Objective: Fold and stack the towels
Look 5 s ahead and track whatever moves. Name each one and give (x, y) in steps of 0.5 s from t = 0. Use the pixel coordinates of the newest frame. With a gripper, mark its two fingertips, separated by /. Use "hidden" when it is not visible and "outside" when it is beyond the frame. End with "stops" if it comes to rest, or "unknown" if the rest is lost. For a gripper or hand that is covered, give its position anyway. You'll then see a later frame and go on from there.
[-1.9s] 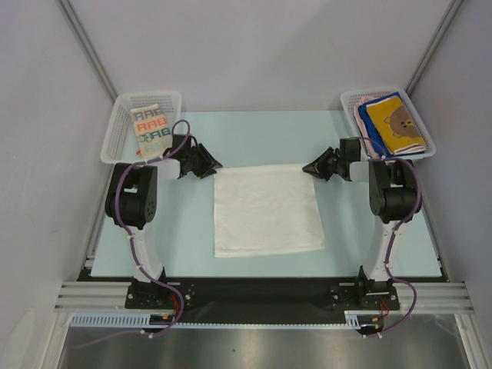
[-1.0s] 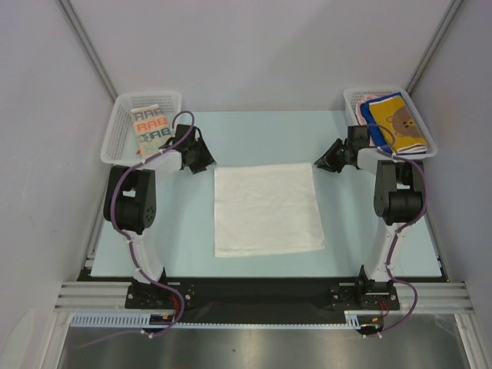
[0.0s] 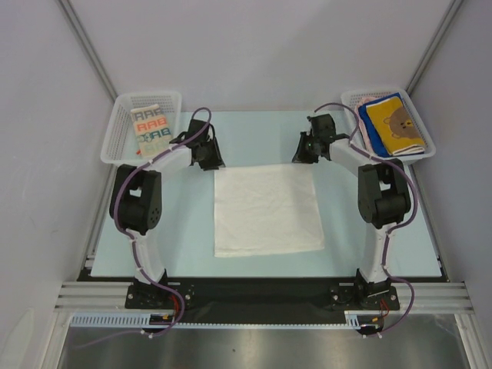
white towel: (267, 210) (267, 210) (267, 210) (267, 210) (267, 210) (268, 210) (268, 209) (269, 205) (266, 184) (267, 179) (266, 188)
robot's left gripper: (219, 168)/(224, 166) (220, 172)/(225, 171) (215, 171)/(220, 169) (214, 170)/(219, 169) (212, 170)/(219, 169) (213, 170)/(222, 168) (218, 170)/(223, 169) (224, 166)/(224, 166) (227, 136)/(227, 136) (224, 139)/(224, 139) (218, 160)/(218, 160)
robot's right gripper: (294, 160)/(295, 161) (295, 167)/(296, 168) (304, 165)/(305, 165) (307, 165)/(308, 165) (310, 164)/(314, 165) (308, 164)/(317, 166) (305, 164)/(310, 165) (308, 163)/(309, 163) (312, 148)/(313, 148) (316, 138)/(317, 139) (315, 159)/(316, 159)

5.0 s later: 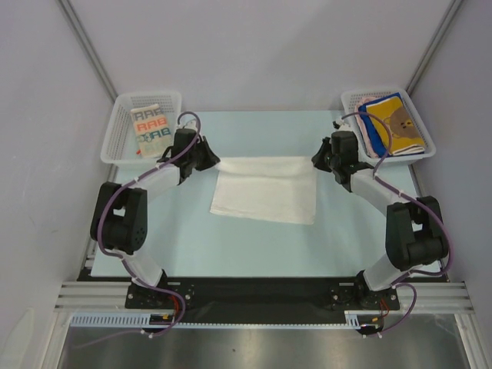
robot's left gripper: (218, 160)/(218, 160) (219, 178)/(219, 178) (206, 186)/(214, 184) (211, 187)/(220, 184) (209, 200)/(220, 197) (211, 203)/(220, 200) (209, 204)/(219, 201) (210, 200)/(220, 195) (212, 204)/(222, 198) (215, 202)/(219, 199) (217, 199)/(217, 199)
robot's right gripper: (315, 159)/(316, 159) (316, 180)/(317, 180) (314, 187)/(326, 191) (308, 195)/(321, 199) (310, 206)/(322, 209) (313, 209)/(322, 212) (313, 209)/(321, 213) (313, 209)/(320, 212) (313, 209)/(320, 211) (313, 209)/(319, 211) (316, 209)/(316, 209)

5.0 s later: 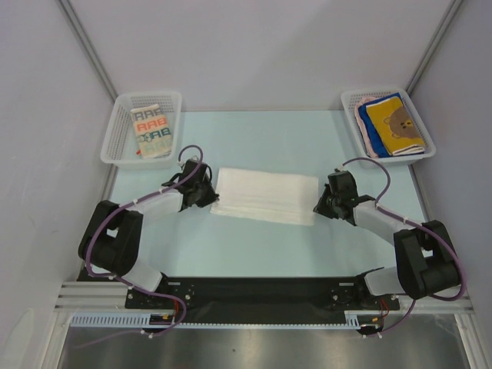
robot's left gripper: (217, 198)/(217, 198) (216, 190)/(216, 190) (212, 190)/(212, 190) (210, 198)/(210, 198) (210, 198)/(210, 198) (211, 198)/(211, 198) (211, 210)/(211, 210) (209, 212)/(213, 210) (210, 184)/(216, 182) (228, 207)/(232, 205) (223, 206)/(228, 203)
robot's right gripper: (316, 209)/(316, 209) (317, 202)/(317, 202) (314, 205)/(314, 205) (312, 212)/(312, 212) (312, 216)/(312, 216) (314, 215)/(314, 215) (315, 219)/(315, 219) (313, 220)/(319, 223) (308, 199)/(312, 200) (300, 216)/(302, 217) (316, 214)/(319, 216)

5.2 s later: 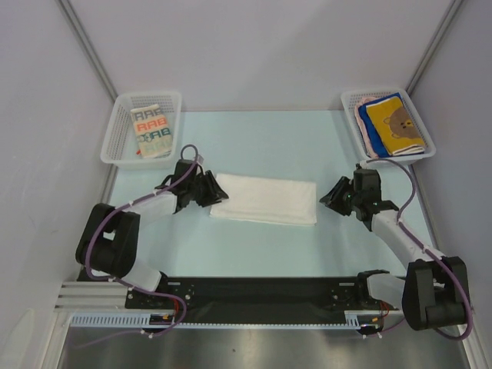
white towel: (264, 200) (264, 200) (265, 200) (265, 200) (265, 200) (265, 200) (265, 200) (280, 204) (308, 211) (340, 219) (345, 220)
robot's left gripper: (221, 200)/(227, 196) (231, 173)/(236, 170) (229, 178)/(234, 175) (222, 171)/(230, 167) (213, 163)/(222, 161) (208, 194)/(218, 194) (207, 198)/(216, 198) (209, 200)/(217, 200) stops
robot's right gripper: (320, 200)/(325, 204) (279, 182)/(283, 183) (292, 181)/(295, 183) (315, 178)/(321, 181) (311, 195)/(327, 202) (309, 204)/(321, 207) (308, 207)/(315, 209) (324, 212)/(324, 212) (359, 223)/(359, 223) (390, 235)/(397, 242) (362, 195)/(382, 211)

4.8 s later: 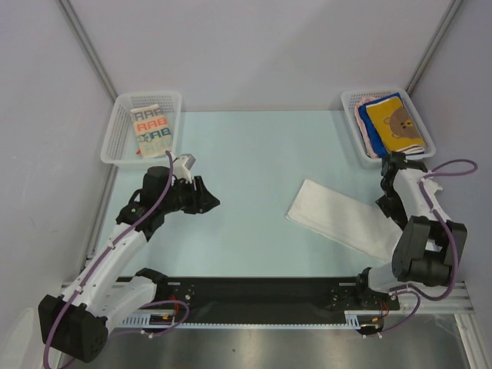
white towel: (345, 220) (345, 220) (345, 220) (345, 220) (344, 220) (345, 220) (347, 221) (358, 226) (383, 232) (397, 232) (404, 211)
robot's right gripper: (390, 217)/(408, 236) (305, 175)/(323, 183) (295, 188)/(306, 193) (296, 199)/(306, 204) (298, 201)/(302, 203) (298, 202)/(305, 206) (303, 205)/(304, 206) (318, 210)/(318, 210) (355, 208)/(355, 208) (378, 203)/(378, 203) (397, 178)/(397, 178)

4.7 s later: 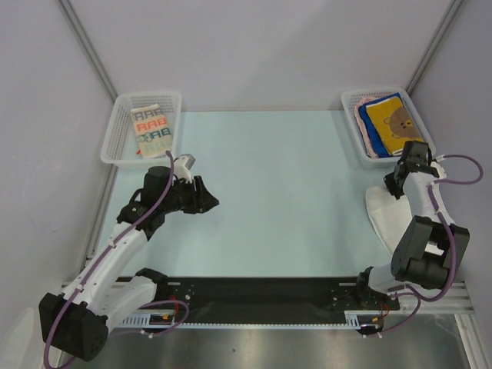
white towel: (401, 222) (407, 200) (407, 180) (403, 159) (400, 140) (400, 134) (400, 127) (400, 124) (398, 125) stops
robot's right gripper: (390, 189)/(390, 189) (405, 161)/(405, 161) (407, 135)/(407, 135) (406, 101)/(406, 101) (394, 94)/(394, 94) (395, 85)/(395, 85) (389, 83)/(389, 83) (387, 83)/(387, 83) (385, 84)/(385, 84) (380, 91)/(380, 91) (376, 87)/(381, 96)

